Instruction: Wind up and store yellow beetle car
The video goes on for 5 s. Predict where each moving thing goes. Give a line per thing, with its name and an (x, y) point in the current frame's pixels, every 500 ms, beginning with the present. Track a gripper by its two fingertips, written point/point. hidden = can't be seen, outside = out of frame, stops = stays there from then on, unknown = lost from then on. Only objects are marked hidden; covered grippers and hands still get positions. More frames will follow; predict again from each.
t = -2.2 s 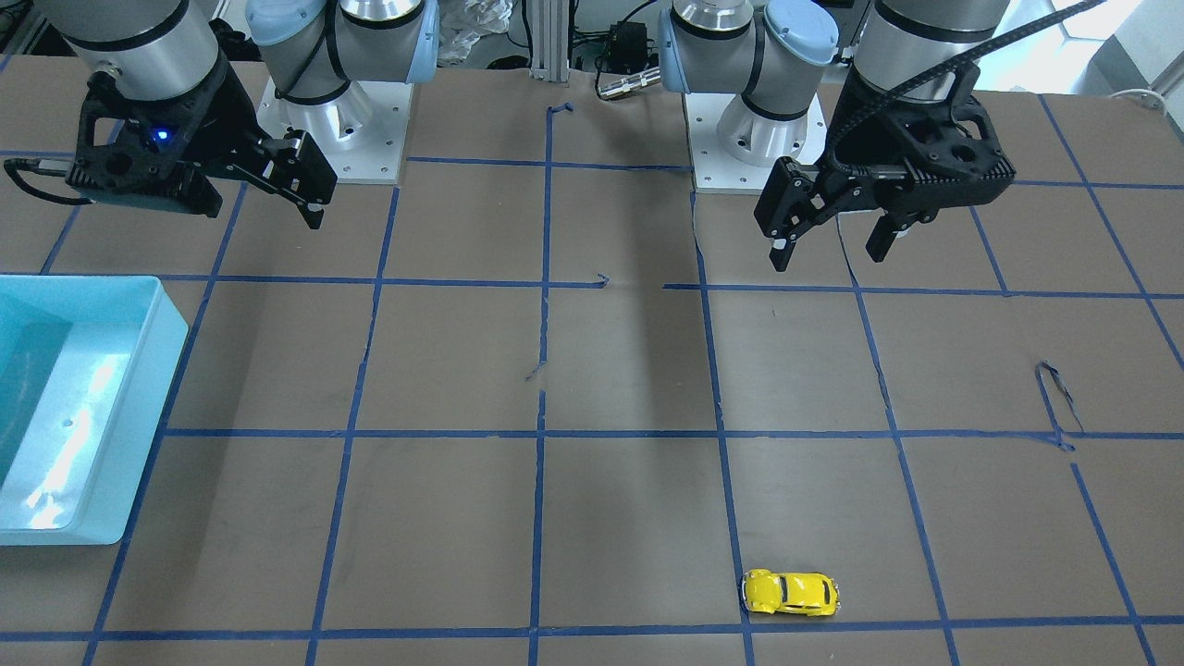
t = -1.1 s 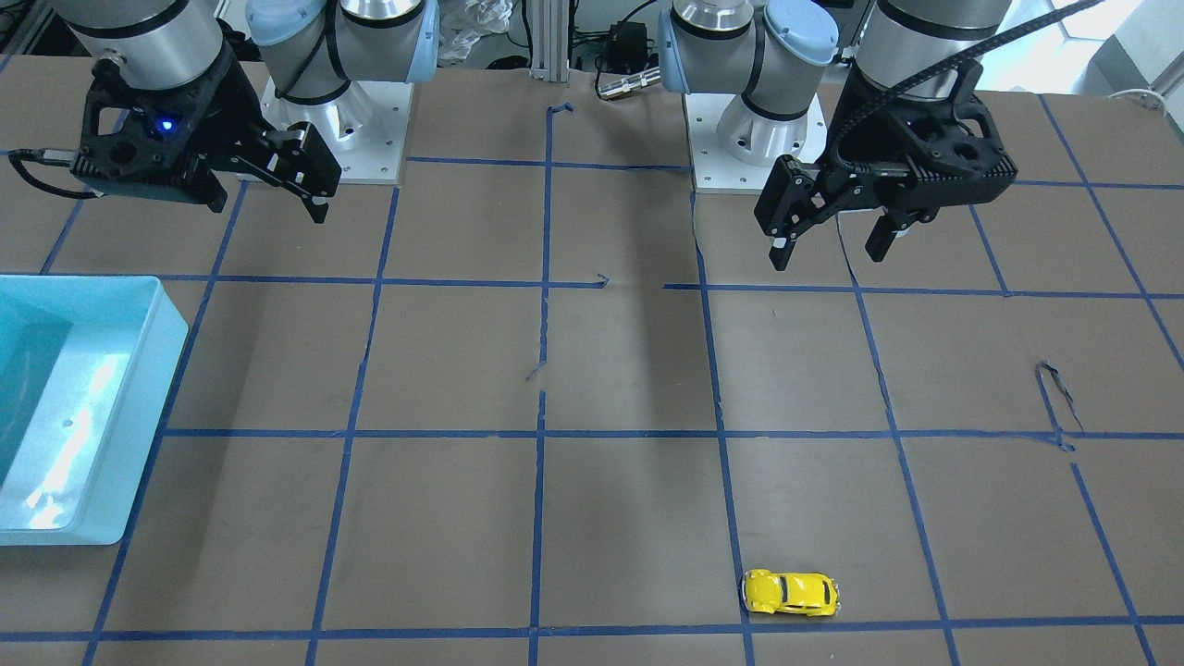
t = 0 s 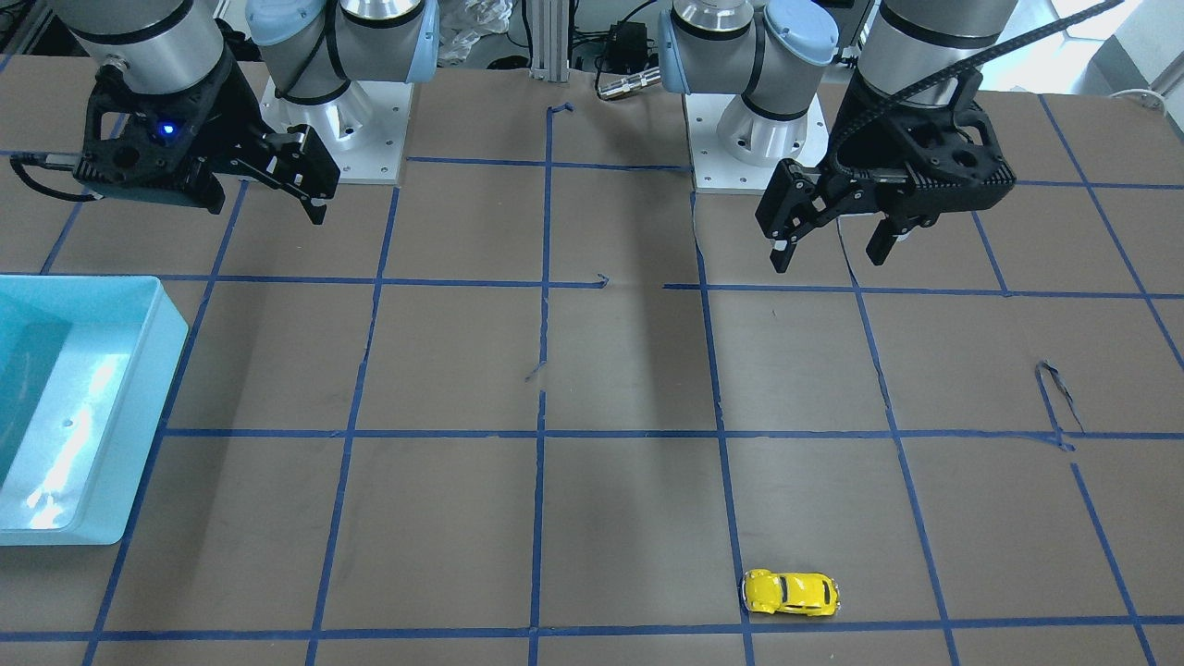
robot's left gripper: (866, 261)/(779, 268) (866, 263)/(779, 269) (869, 274)/(779, 274) (857, 355)/(769, 336) (862, 475)/(785, 429) (864, 580)/(805, 511) (846, 624)/(806, 548) (816, 627)/(803, 549) (805, 627)/(797, 550) (800, 620)/(793, 551) (796, 608)/(792, 566)

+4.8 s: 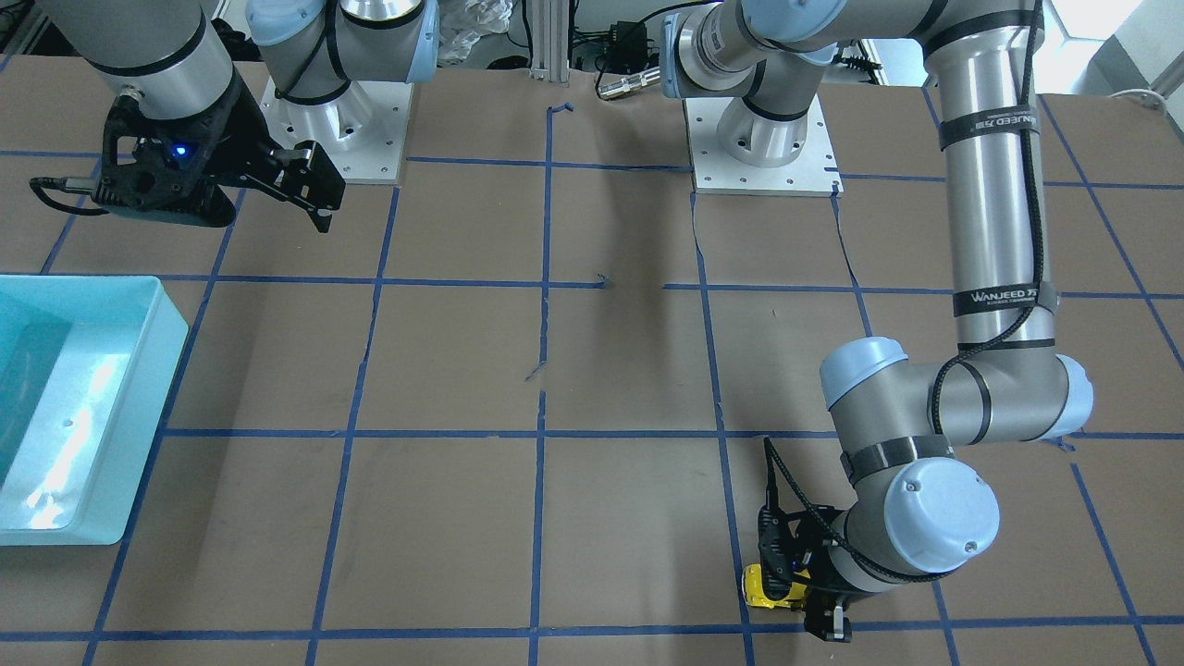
yellow beetle toy car: (790, 588) (790, 588) (790, 588) (791, 589) (793, 590) (799, 590) (806, 590) (812, 590) (818, 590) (823, 590) (835, 590)
robot's left gripper: (796, 607)/(792, 566) (797, 609)/(793, 566) (798, 609)/(794, 567) (797, 606)/(794, 572) (798, 606)/(795, 573) (804, 605)/(800, 571) (811, 604)/(806, 571) (824, 604)/(819, 571) (831, 605)/(825, 572) (832, 605)/(827, 572) (843, 605)/(837, 572)

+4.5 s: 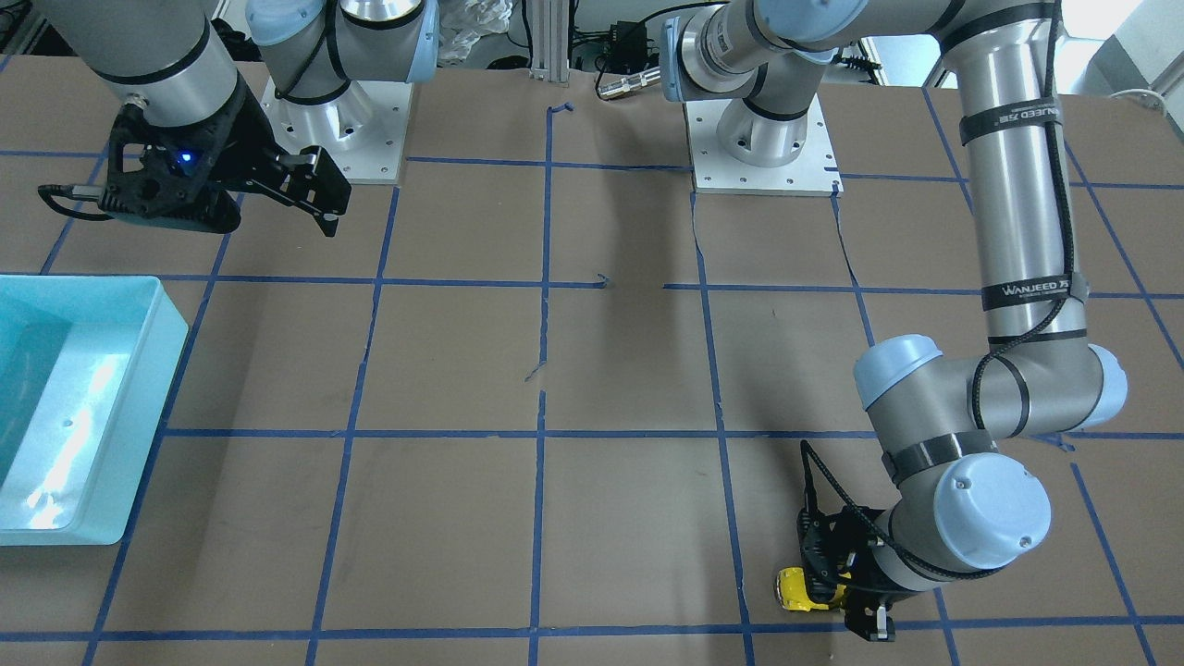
yellow beetle toy car: (823, 590) (836, 590) (848, 590) (852, 590) (856, 590) (859, 590) (863, 590) (819, 591) (752, 592) (684, 593) (556, 596)
robot's left gripper: (832, 605)/(827, 572) (845, 605)/(838, 572) (856, 605)/(849, 572) (859, 604)/(852, 571) (869, 603)/(862, 570) (871, 603)/(863, 570) (873, 603)/(865, 570) (878, 602)/(870, 569) (887, 616)/(872, 556) (894, 624)/(873, 548) (895, 624)/(873, 547)
robot's right gripper: (329, 228)/(239, 218) (322, 218)/(229, 209) (318, 230)/(225, 220) (315, 232)/(221, 223) stops

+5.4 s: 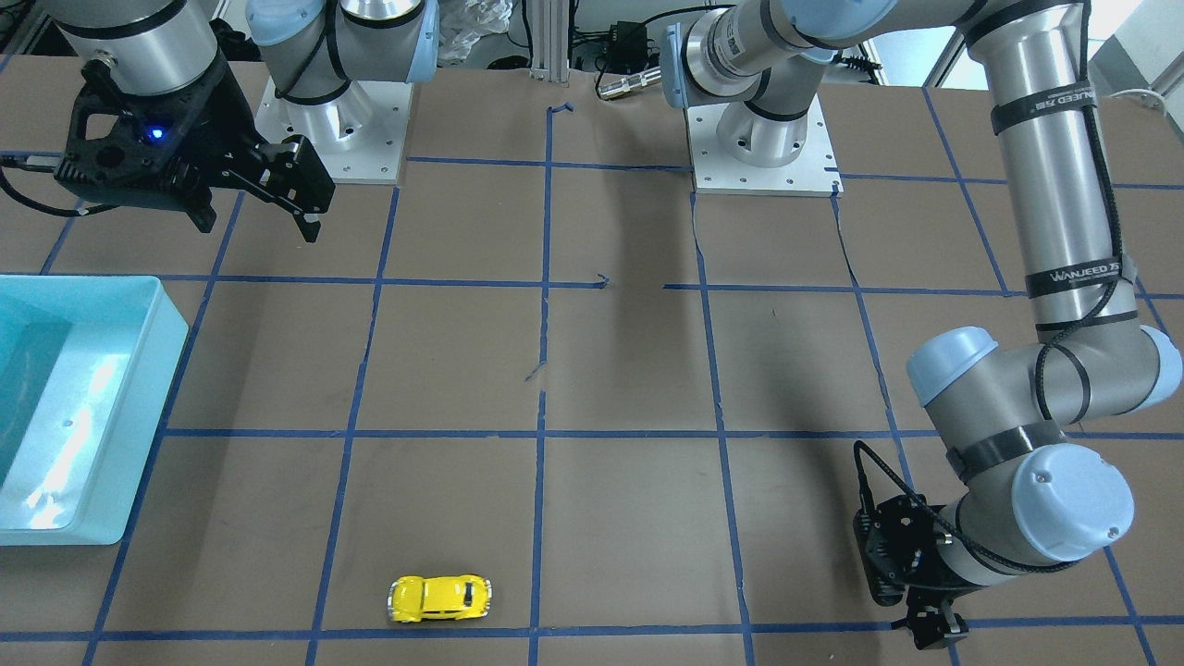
yellow beetle toy car: (438, 598) (389, 599) (344, 601) (344, 601) (344, 601) (344, 601) (344, 601) (345, 599) (347, 596) (296, 563) (187, 498)
robot's left gripper: (895, 621)/(873, 544) (876, 589)/(840, 513) (842, 496)/(780, 430) (807, 347)/(726, 302) (836, 257)/(743, 242) (846, 260)/(754, 251) stops
robot's right gripper: (310, 234)/(214, 225) (305, 240)/(210, 230) (318, 294)/(223, 297) (327, 381)/(240, 423) (326, 447)/(265, 516) (328, 491)/(290, 567) (343, 541)/(311, 619) (352, 560)/(323, 639) (358, 562)/(334, 631) (351, 557)/(339, 595) (286, 483)/(270, 524)

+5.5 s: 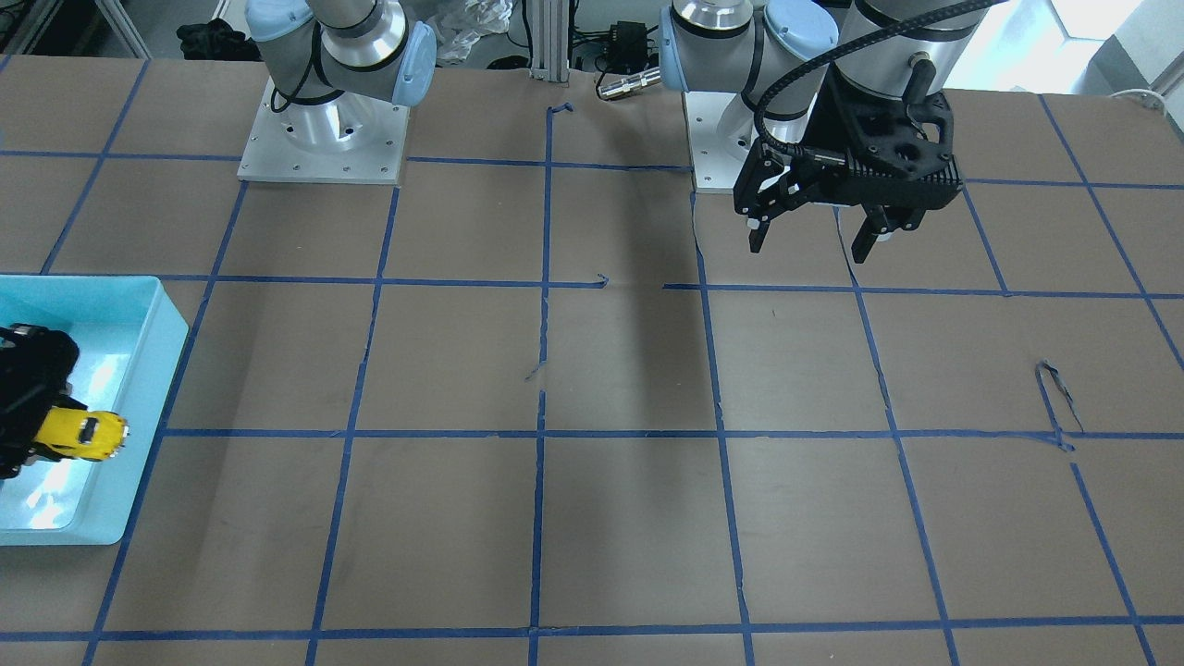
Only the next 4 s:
yellow beetle toy car: (78, 433) (77, 419) (76, 406) (76, 400) (76, 413) stops
robot's right gripper: (84, 413)/(63, 455) (19, 380)/(6, 419) (51, 376)/(42, 411) (73, 379)/(64, 413) (60, 362)/(38, 429) (10, 333)/outside (103, 300)/(8, 326) (261, 286)/(170, 286) (312, 245)/(221, 241)

